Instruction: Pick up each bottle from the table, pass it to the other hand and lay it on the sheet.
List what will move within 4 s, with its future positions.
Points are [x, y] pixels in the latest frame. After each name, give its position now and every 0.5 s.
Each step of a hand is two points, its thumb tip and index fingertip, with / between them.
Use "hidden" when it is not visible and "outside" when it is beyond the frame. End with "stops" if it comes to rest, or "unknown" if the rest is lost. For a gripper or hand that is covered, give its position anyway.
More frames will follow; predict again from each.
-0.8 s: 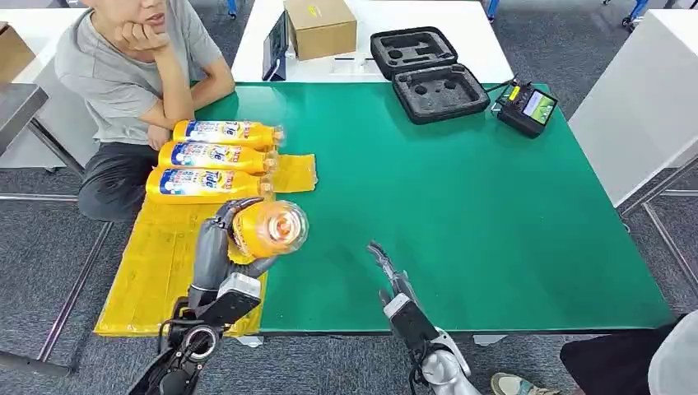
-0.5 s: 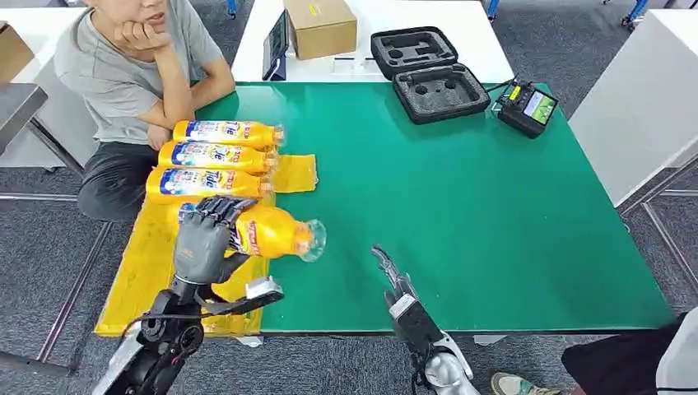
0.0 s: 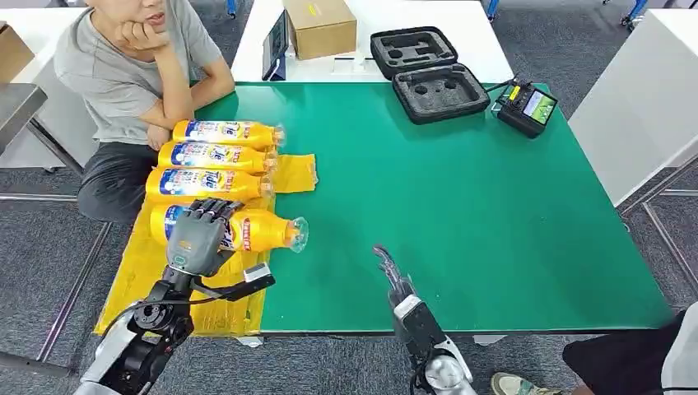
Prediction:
left robot hand: [233, 252]/[242, 204] [232, 260]/[243, 218] [229, 255]/[241, 215] [232, 247]/[245, 202] [239, 241]/[252, 193] [251, 243]/[264, 201] [253, 262]/[254, 211] [276, 272]/[265, 203] [290, 265]/[267, 185]
right robot hand: [390, 295]/[375, 250] [364, 298]/[373, 243] [351, 309]/[372, 243] [352, 312]/[378, 246] [356, 312]/[385, 248] stops
human hand on the right: [120, 37]/[117, 28] [120, 37]/[117, 28] [122, 37]/[119, 28] [122, 37]/[119, 28] [122, 37]/[119, 28] [121, 37]/[118, 28] [122, 34]/[119, 26] [127, 32]/[125, 23] [131, 27]/[128, 19]

